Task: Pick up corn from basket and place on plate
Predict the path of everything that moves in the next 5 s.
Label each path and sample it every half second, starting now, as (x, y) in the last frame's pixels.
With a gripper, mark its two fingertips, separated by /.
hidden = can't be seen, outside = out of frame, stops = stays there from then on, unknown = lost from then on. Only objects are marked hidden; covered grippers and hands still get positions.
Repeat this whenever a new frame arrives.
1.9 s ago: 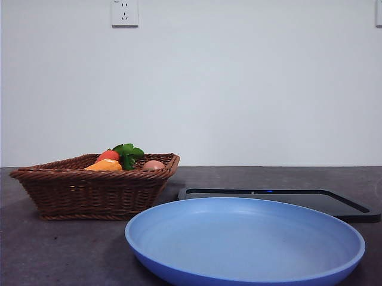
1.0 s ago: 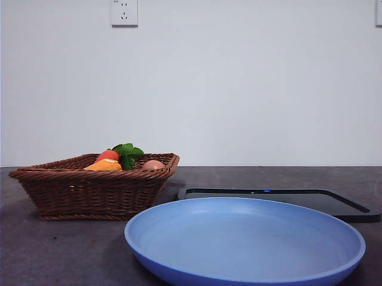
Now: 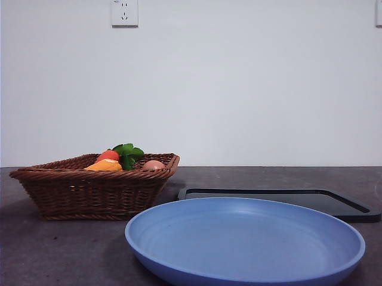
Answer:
blue plate: (245, 245) (245, 245) (245, 245) (245, 245) (246, 245) (248, 169) (258, 67) (264, 40) (266, 45) (249, 98) (228, 133)
orange-yellow corn cob: (101, 173) (101, 173) (101, 173) (101, 173) (101, 173) (101, 173) (101, 173) (101, 173) (99, 170) (121, 90) (188, 87)
left gripper: outside outside outside outside (0, 55)/(17, 44) (19, 83)/(52, 70) (58, 140)/(99, 137) (76, 172)/(111, 174) (77, 176)/(107, 178) (102, 98)/(132, 91) (166, 96)/(203, 87)
right gripper: outside outside outside (303, 202)/(331, 218) (307, 219)/(319, 227) (309, 156)/(315, 160) (323, 64)/(328, 68) (333, 40)/(338, 44) (335, 44)/(340, 48) (315, 92)/(319, 96) (292, 125)/(297, 128)

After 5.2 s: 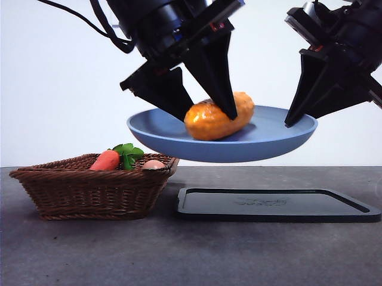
blue plate: (222, 133) (222, 133) (233, 130) (255, 145) (266, 185) (266, 192) stops
orange-yellow corn cob: (219, 116) (225, 121) (242, 120) (268, 140) (273, 182) (271, 185) stops
left gripper: (195, 123)/(234, 117) (185, 130)/(240, 119) (159, 69)/(219, 69) (128, 0)/(184, 20) outside outside outside outside outside outside outside
right gripper: (287, 126)/(291, 129) (287, 126)/(291, 129) (297, 127)/(301, 130) (317, 139)/(322, 143) (319, 181)/(326, 186) (316, 168)/(335, 182) (328, 108)/(351, 123) outside outside outside outside

